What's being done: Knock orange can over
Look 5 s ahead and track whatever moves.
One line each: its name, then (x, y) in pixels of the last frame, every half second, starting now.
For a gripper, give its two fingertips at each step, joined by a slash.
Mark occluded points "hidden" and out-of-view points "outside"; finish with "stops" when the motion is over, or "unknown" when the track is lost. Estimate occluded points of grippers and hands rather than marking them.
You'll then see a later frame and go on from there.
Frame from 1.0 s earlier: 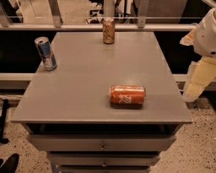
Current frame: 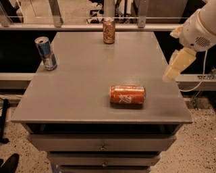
orange LaCroix can: (109, 31) (109, 31) (109, 31) (109, 31) (109, 31) (109, 31) (109, 31) (109, 31) (109, 31) (111, 30) (117, 28)
robot gripper: (165, 80)/(171, 34) (154, 72)/(162, 31) (143, 64)/(154, 28) (133, 57)/(147, 26) (126, 51)/(143, 25) (119, 45)/(138, 23) (111, 42)/(130, 21) (104, 39)/(124, 21) (99, 37)/(119, 21) (104, 32)/(110, 25) (110, 30)/(115, 23)

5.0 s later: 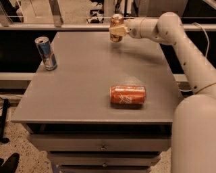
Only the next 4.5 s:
orange LaCroix can: (117, 28) (124, 26) (125, 34) (122, 46) (118, 54) (113, 59) (110, 60) (107, 61) stops
robot gripper: (110, 30)/(115, 23) (117, 30)/(122, 21) (121, 42)/(121, 28) (122, 55)/(118, 39) (118, 64)/(112, 48) (114, 69)/(106, 53) (118, 72)/(102, 47) (124, 74)/(103, 40) (126, 72)/(111, 36) (135, 61)/(131, 26)

